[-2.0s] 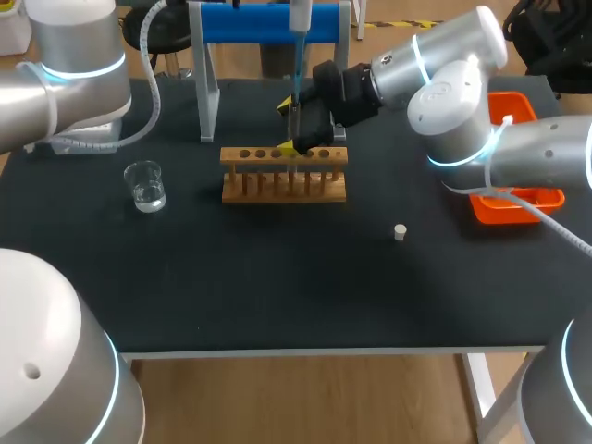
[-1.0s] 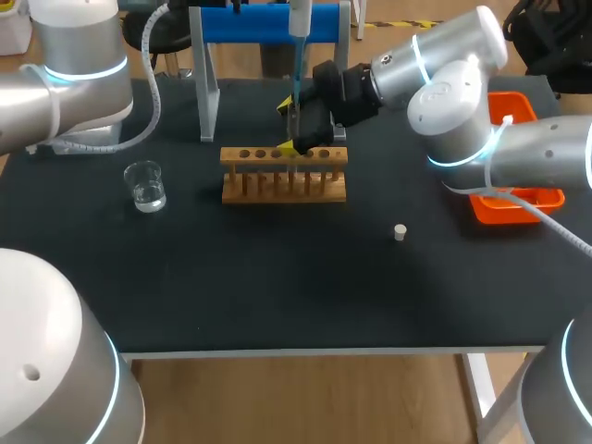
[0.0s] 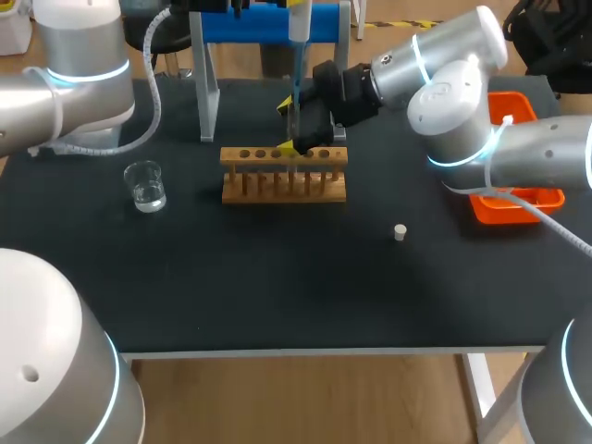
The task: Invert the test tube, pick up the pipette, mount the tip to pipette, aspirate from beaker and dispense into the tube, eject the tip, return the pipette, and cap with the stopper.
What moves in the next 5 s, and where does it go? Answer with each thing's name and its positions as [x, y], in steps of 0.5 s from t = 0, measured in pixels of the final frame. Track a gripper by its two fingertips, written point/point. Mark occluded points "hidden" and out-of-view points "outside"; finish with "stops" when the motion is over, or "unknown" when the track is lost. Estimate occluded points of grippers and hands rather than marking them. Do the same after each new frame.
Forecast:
white and blue pipette with blue tip: [300, 20] [297, 23] [298, 21] [299, 19] [301, 20] [299, 22] [298, 24] [298, 27] [298, 29] [299, 32] [299, 35]
robot's left gripper: outside outside outside outside outside outside outside outside outside outside/[312, 4] outside/[313, 8]

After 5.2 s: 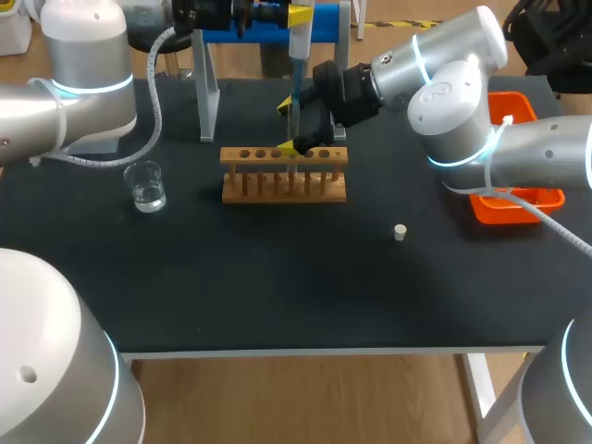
white and blue pipette with blue tip: [300, 36] [300, 39] [300, 41] [300, 44] [299, 46] stops
robot's left gripper: outside/[314, 9] [313, 4]/[313, 13] [313, 7]/[313, 16] [313, 10]/[312, 20] [312, 13]/[312, 23] stops
robot's right gripper: [277, 150]/[276, 116] [277, 150]/[276, 116] [277, 150]/[276, 116] [277, 150]/[276, 116] [277, 150]/[276, 116] [277, 150]/[276, 116] [277, 150]/[276, 116] [284, 149]/[283, 115] [303, 145]/[303, 111] [322, 111]/[324, 76] [350, 78]/[352, 40]

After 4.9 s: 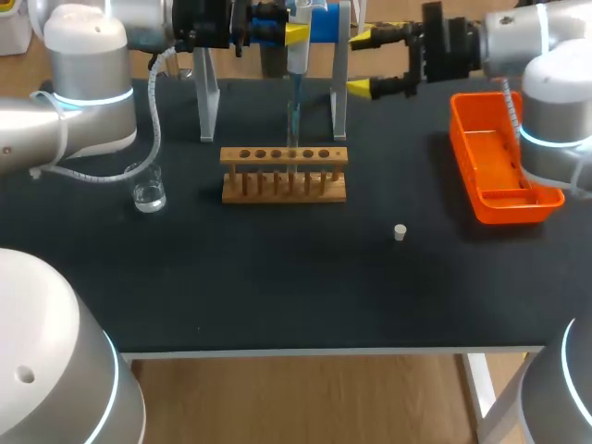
robot's right gripper: [344, 86]/[346, 48] [364, 44]/[365, 6] outside outside outside outside outside outside outside outside outside

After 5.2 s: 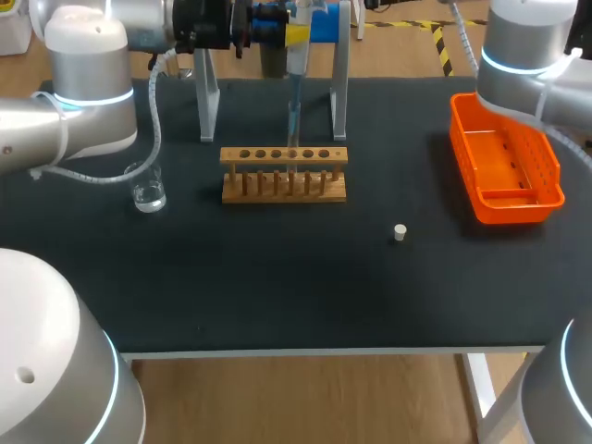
robot's right gripper: outside outside [384, 38]/outside [361, 92]/[354, 58] [331, 115]/[323, 84] [314, 126]/[307, 97] [300, 133]/[294, 102] [287, 141]/[283, 108] [282, 148]/[281, 114] [278, 150]/[279, 117] [276, 150]/[278, 118]

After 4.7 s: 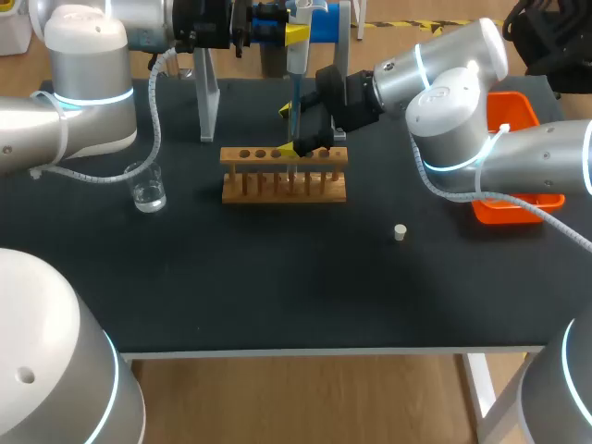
white and blue pipette with blue tip: [299, 49] [299, 49] [299, 49] [299, 49] [299, 47] [300, 43] [302, 38] [304, 31] [291, 28] [278, 25] [266, 35]
robot's left gripper: [310, 18]/[310, 27] [310, 18]/[310, 27] [310, 18]/[310, 27] [310, 18]/[310, 27] [311, 15]/[311, 25] [312, 11]/[312, 21] [316, 5]/[316, 15] outside/[320, 6] outside outside outside/[277, 3]

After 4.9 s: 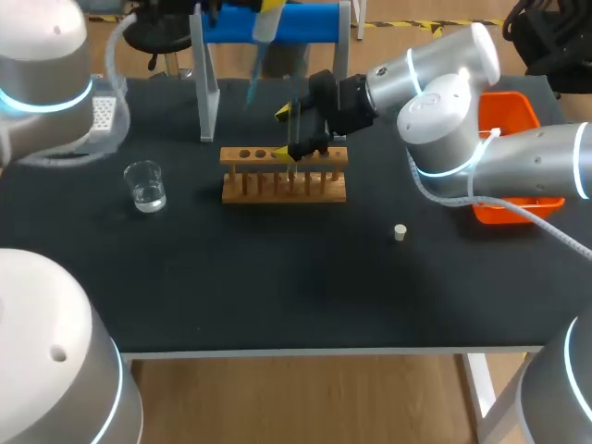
white and blue pipette with blue tip: [267, 22] [263, 88] [271, 129] [290, 131] [295, 129] stops
robot's left gripper: outside [255, 64]/[258, 75] [278, 102]/[282, 114] [304, 102]/[307, 113] [307, 98]/[310, 109] stops
robot's right gripper: [272, 155]/[274, 122] [272, 155]/[274, 122] [272, 155]/[274, 122] [272, 155]/[274, 122] [272, 155]/[274, 121] [289, 151]/[290, 118] [316, 143]/[317, 110] [343, 144]/[339, 107] [338, 144]/[328, 108] [317, 141]/[307, 114] [301, 140]/[293, 114]

